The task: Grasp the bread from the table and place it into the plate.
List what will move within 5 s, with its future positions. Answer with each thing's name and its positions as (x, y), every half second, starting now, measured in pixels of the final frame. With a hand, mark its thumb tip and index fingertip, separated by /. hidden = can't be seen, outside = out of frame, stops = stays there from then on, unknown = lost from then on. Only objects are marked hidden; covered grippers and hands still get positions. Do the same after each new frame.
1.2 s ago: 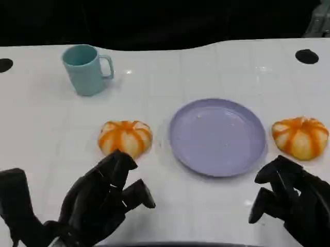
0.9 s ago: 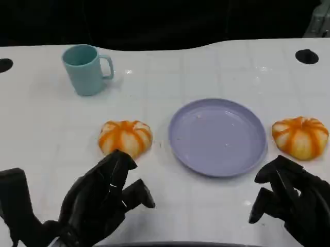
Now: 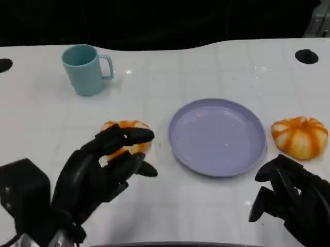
orange striped bread roll: (125, 139) (125, 140) (125, 141) (125, 141) (125, 140) (126, 139) (127, 140) (128, 137) (136, 115) (140, 109) (142, 107)
hand on the left: (142, 156)/(152, 135) (142, 168)/(152, 119) (128, 167)/(150, 108) (123, 163)/(147, 110) (124, 158)/(141, 118) (125, 155)/(138, 122) (125, 155)/(139, 122) (124, 153)/(141, 122) (131, 134)/(145, 101) (135, 128)/(147, 96) (137, 126)/(150, 94)

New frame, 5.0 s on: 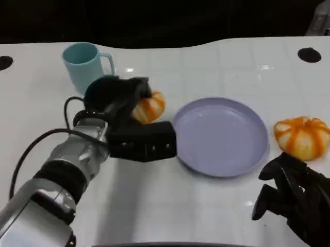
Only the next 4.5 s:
orange striped bread roll: (142, 107) (248, 100) (227, 110) (217, 127) (213, 142) (213, 147) stops
hand on the left: (137, 126)/(150, 94) (236, 120)/(258, 87) (217, 129)/(238, 98) (208, 144)/(227, 110) (207, 144)/(224, 107) (222, 118)/(230, 80) (205, 97)/(216, 72) (179, 128)/(179, 98) (165, 172)/(153, 132) (153, 204)/(137, 166)
hand on the right: (255, 218)/(261, 177) (250, 223)/(254, 183) (248, 223)/(252, 182) (247, 223)/(252, 182) (248, 223)/(253, 182) (249, 222)/(253, 181) stops

